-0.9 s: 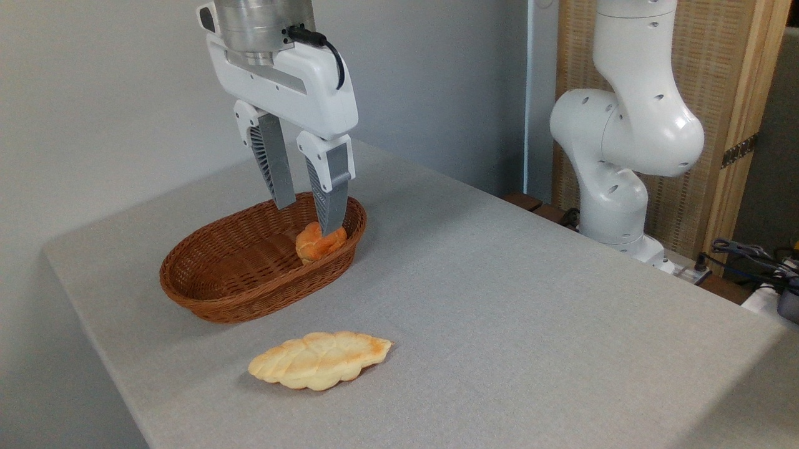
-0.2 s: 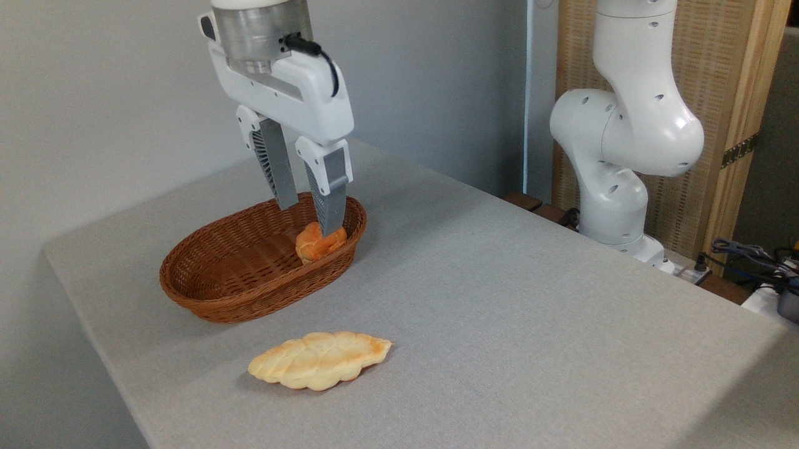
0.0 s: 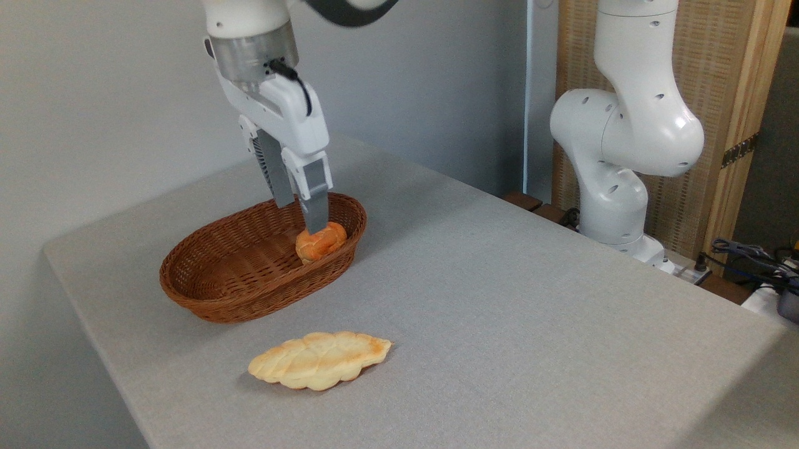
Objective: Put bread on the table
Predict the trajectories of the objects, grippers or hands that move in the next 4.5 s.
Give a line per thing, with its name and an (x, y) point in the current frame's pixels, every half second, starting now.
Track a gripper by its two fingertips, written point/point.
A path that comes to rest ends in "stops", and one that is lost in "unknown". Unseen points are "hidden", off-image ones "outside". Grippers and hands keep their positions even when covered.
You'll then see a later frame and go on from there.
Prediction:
round orange bread roll: (321, 242) (320, 242) (317, 241) (315, 241) (308, 215) (399, 263) (407, 283) (422, 302) stops
robot gripper: (317, 232)/(283, 206) (314, 242)/(290, 217) (314, 249)/(296, 226) (315, 256)/(301, 236) (310, 229)/(296, 212) (398, 282)/(385, 261) (406, 296)/(383, 264) (365, 266)/(341, 242) (327, 224)/(282, 200) (335, 232)/(286, 208)

